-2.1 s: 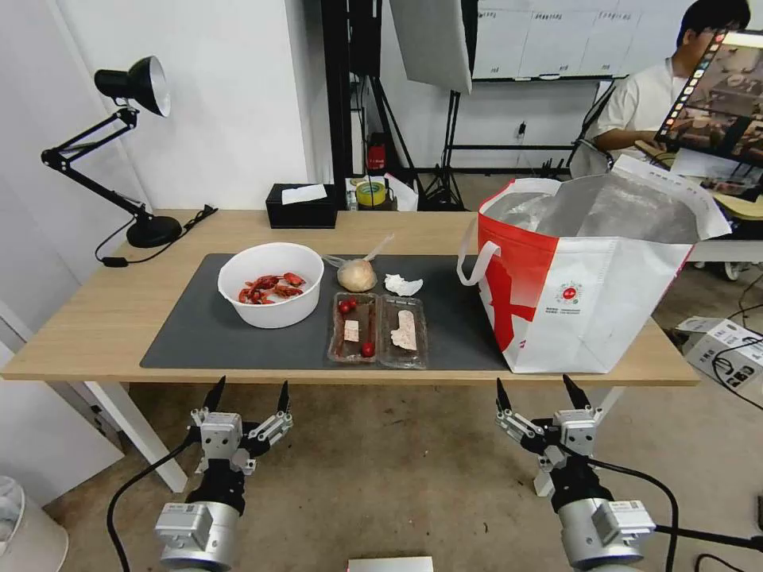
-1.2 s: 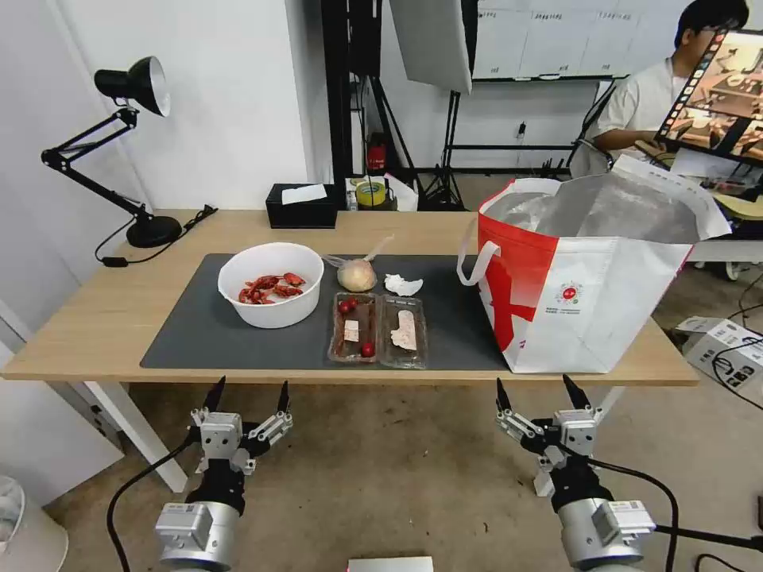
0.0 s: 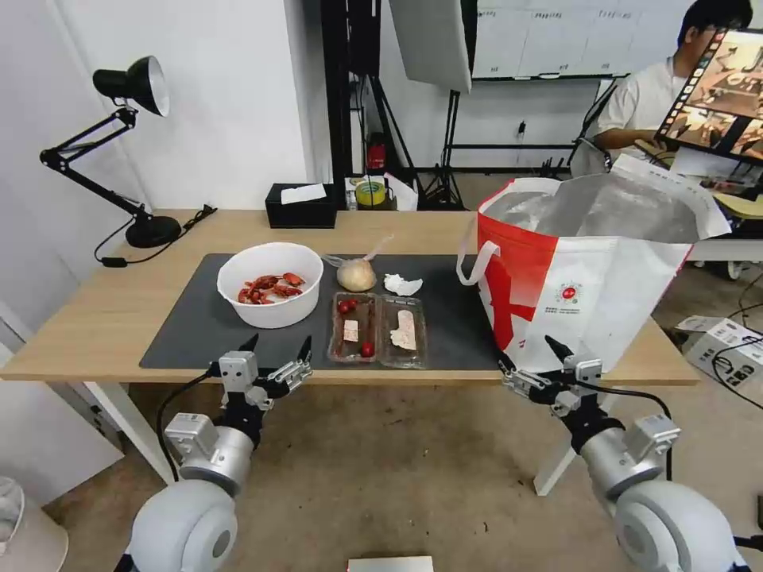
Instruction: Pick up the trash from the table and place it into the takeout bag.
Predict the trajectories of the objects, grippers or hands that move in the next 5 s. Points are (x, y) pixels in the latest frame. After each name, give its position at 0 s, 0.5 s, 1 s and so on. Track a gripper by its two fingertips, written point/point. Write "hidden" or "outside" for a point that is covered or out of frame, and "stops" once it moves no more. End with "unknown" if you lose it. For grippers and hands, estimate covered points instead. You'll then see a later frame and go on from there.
robot's left gripper: (256, 339)/(311, 339) (255, 343)/(310, 344) (249, 345)/(305, 346) (243, 343)/(299, 344) (235, 344)/(292, 345) (234, 348)/(290, 349) (228, 353)/(284, 353) (226, 355)/(283, 355) (224, 355)/(282, 355) (224, 358)/(282, 358) (222, 361)/(280, 361)
robot's right gripper: (548, 341)/(496, 349) (540, 346)/(489, 353) (526, 347)/(479, 348) (504, 332)/(472, 316) (464, 348)/(461, 307) (427, 370)/(427, 329) (406, 372)/(408, 330) (400, 371)/(403, 329) stops

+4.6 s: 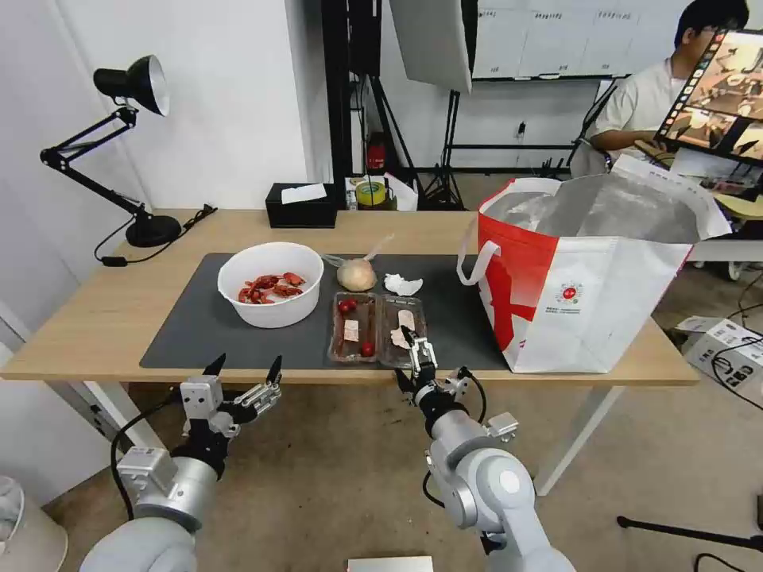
clear plastic clamshell box with tomatoes: (378, 330) (379, 330) (379, 330) (379, 330) (379, 330) (379, 329) (377, 326) (370, 323) (358, 323) stops
robot's right gripper: (396, 371)/(401, 329) (398, 369)/(403, 327) (399, 370)/(404, 328) (403, 370)/(408, 329) (404, 366)/(406, 327) (407, 359)/(407, 321) (404, 353)/(403, 315) (397, 335)/(396, 296) (367, 341)/(348, 306) (378, 342)/(354, 310) (407, 280)/(368, 277)

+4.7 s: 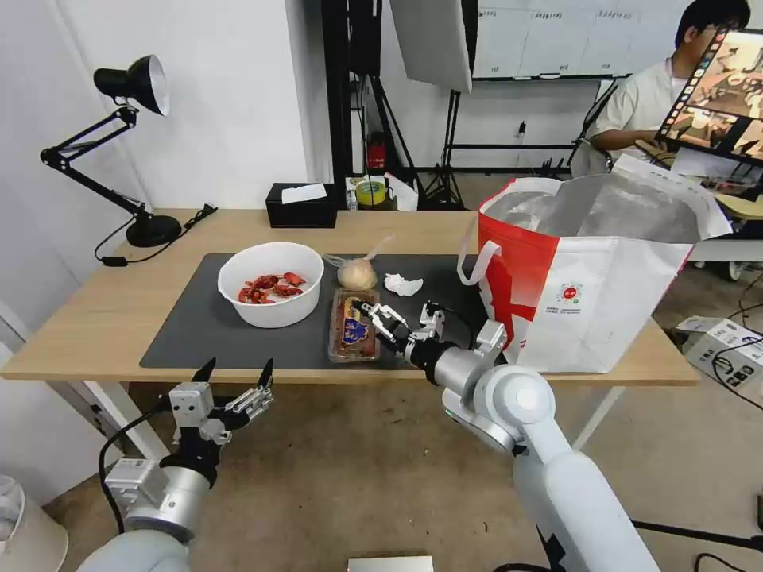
robot's left gripper: (213, 363)/(272, 362) (209, 360)/(270, 359) (210, 358)/(270, 357) (213, 354)/(272, 353) (215, 354)/(274, 353) (216, 352)/(274, 351) (219, 349)/(277, 348) (222, 344)/(279, 343) (270, 348)/(306, 330) (306, 337)/(325, 308) (316, 334)/(338, 308)
robot's right gripper: (378, 335)/(355, 304) (413, 247)/(370, 260) (378, 249)/(355, 264) (354, 278)/(352, 280) (351, 289)/(351, 289) (347, 295)/(346, 295) (349, 298)/(349, 299) (348, 289)/(348, 289) stops

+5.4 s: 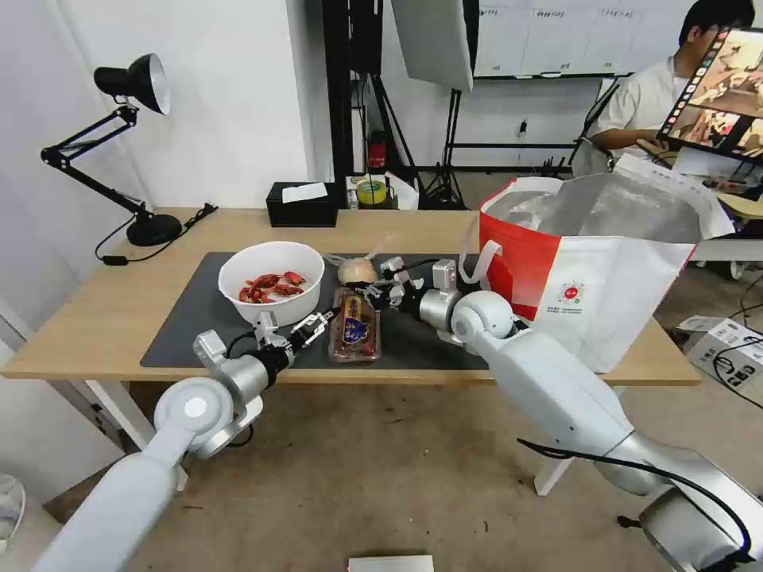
clear plastic clamshell box with tomatoes: (354, 325) (354, 325) (355, 325) (355, 325) (355, 325) (355, 325) (354, 325) (352, 324) (351, 320) (351, 308) (351, 298)
robot's left gripper: (315, 334)/(340, 309) (318, 332)/(346, 310) (318, 337)/(347, 315) (328, 338)/(358, 317) (332, 340)/(360, 321) (342, 336)/(355, 327) (346, 327)/(346, 327) (345, 327)/(345, 327) (342, 323)/(342, 323) (340, 311)/(340, 311) (342, 302)/(342, 302)
robot's right gripper: (349, 286)/(349, 286) (350, 285)/(349, 285) (351, 287)/(351, 287) (353, 286)/(352, 286) (352, 286)/(352, 286) (352, 286)/(352, 286) (353, 288)/(353, 288) (353, 283)/(352, 284) (384, 259)/(383, 259) (450, 301)/(450, 301) (490, 339)/(490, 339)

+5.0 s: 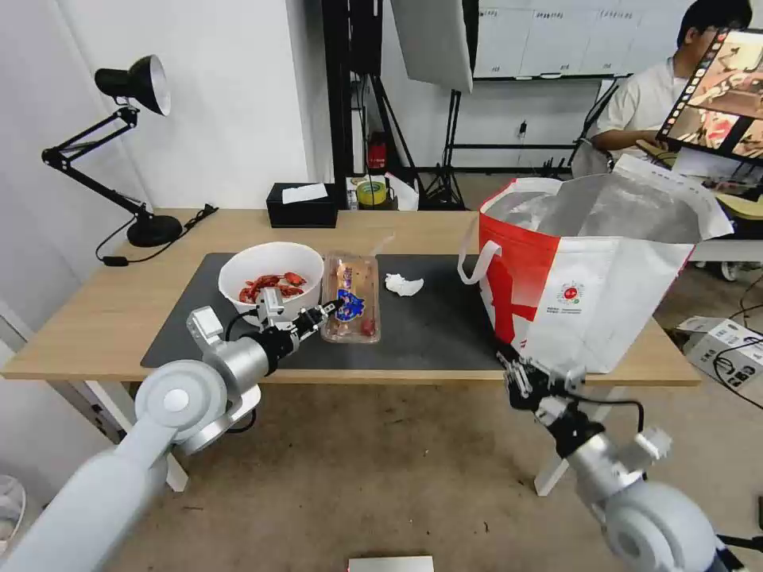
clear plastic clamshell box with tomatoes: (351, 298) (359, 287) (383, 251) (424, 203) (492, 163) (530, 160) (552, 167) (553, 179) hidden hidden hidden
robot's left gripper: (342, 302)/(342, 302) (348, 293)/(349, 293) (371, 257)/(371, 257) (416, 207)/(416, 207) (485, 167)/(485, 167) (539, 153)/(540, 153) (539, 176)/(540, 176) (550, 185)/(554, 185) (542, 187)/(580, 182) (480, 179)/(536, 176) (398, 195)/(447, 212)
robot's right gripper: (490, 339)/(490, 339) (511, 379)/(496, 383) (537, 395)/(495, 405) (540, 402)/(492, 413) (527, 414)/(480, 425) (522, 424)/(474, 436) (524, 426)/(477, 437) (522, 424)/(475, 436) (517, 423)/(470, 435) (515, 417)/(468, 429) (513, 412)/(465, 424)

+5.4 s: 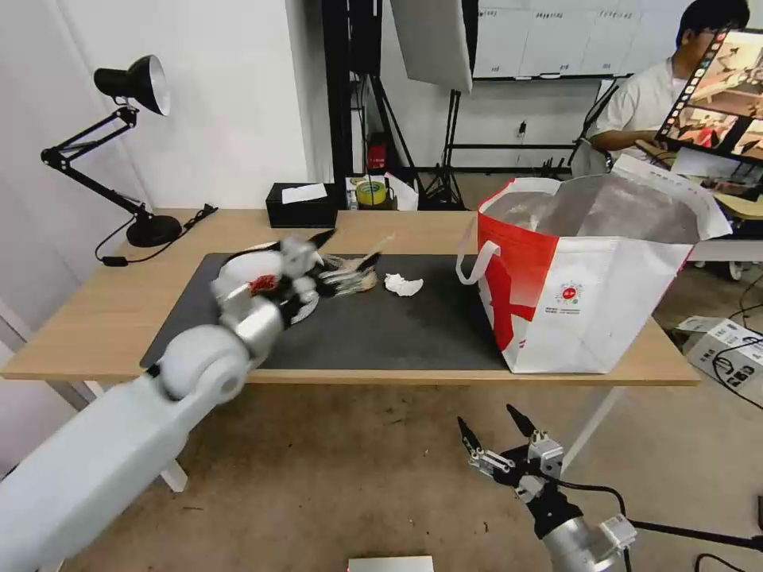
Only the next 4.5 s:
robot's left gripper: (326, 235)/(372, 258) (269, 280)/(317, 299) (215, 341)/(268, 355) (201, 363)/(255, 375) (202, 373)/(255, 385) (203, 375)/(257, 386) (202, 369)/(256, 380) (203, 372)/(256, 381) (208, 366)/(260, 375) (213, 364)/(265, 374)
robot's right gripper: (507, 409)/(459, 421) (514, 404)/(465, 414) (537, 399)/(484, 406) (543, 393)/(488, 399) (529, 393)/(477, 402) (500, 336)/(453, 353) (458, 284)/(414, 303) (443, 269)/(398, 282) (441, 271)/(396, 274) (441, 271)/(397, 275)

